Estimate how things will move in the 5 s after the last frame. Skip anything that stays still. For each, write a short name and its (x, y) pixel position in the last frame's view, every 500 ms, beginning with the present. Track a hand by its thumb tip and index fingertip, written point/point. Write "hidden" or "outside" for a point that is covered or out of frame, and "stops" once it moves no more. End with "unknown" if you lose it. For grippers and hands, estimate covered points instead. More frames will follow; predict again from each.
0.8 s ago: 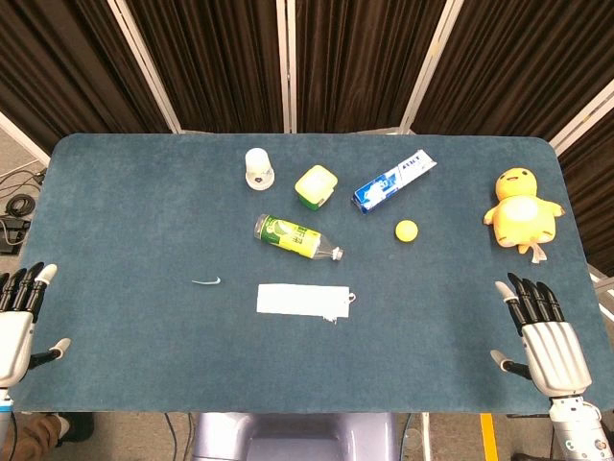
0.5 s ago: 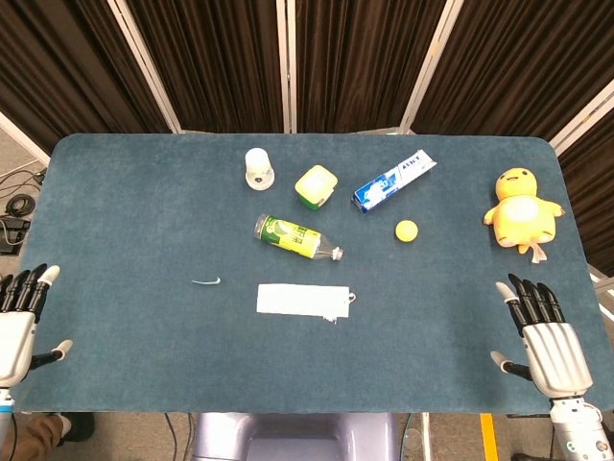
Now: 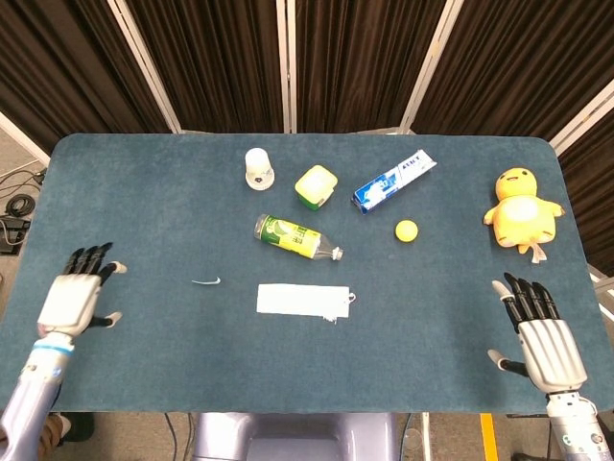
small light blue plastic hook: (207, 282) (207, 282) (207, 282) (209, 283) (230, 282) (270, 286) (293, 299) (301, 306) stops
left robot hand: (120, 314)/(125, 270) (160, 296)/(165, 270) (190, 286)/(195, 273) (200, 286)/(203, 278) (221, 282)/(225, 277) (261, 284)/(267, 279) (283, 297)/(305, 274) (283, 295)/(323, 245) (246, 274)/(274, 215) (144, 271)/(148, 199) (89, 298)/(77, 223)
right robot hand: (489, 351)/(493, 281) (492, 349)/(497, 280) (495, 348)/(500, 279) (496, 347)/(501, 279) (497, 346)/(503, 278) (500, 345)/(507, 277) (503, 344)/(511, 276) (503, 345)/(510, 277) (495, 345)/(499, 279) (460, 333)/(449, 280) (372, 319)/(350, 295)

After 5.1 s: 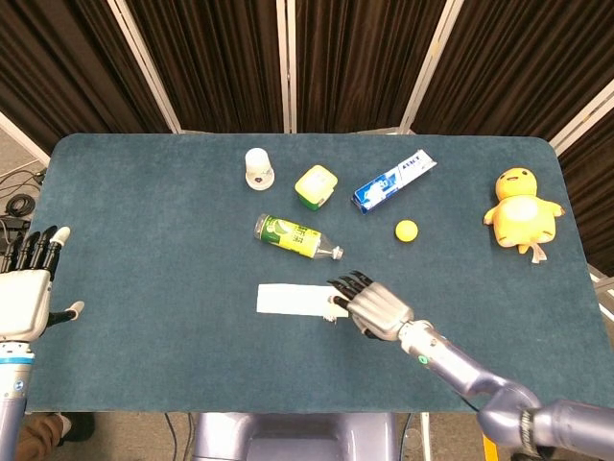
left robot hand: (83, 303)/(68, 229) (87, 304)/(77, 230) (86, 303)/(75, 230) (89, 304)/(79, 230) (90, 305)/(81, 231) stops
right robot hand: (353, 317)/(330, 299) (318, 316)/(296, 299) (313, 313)/(296, 299) (308, 311)/(295, 301) (309, 312)/(298, 303) (312, 314)/(303, 305) (313, 314)/(303, 303) (310, 313)/(301, 303) (313, 314)/(304, 304) (314, 314)/(305, 303) (316, 312)/(302, 299)

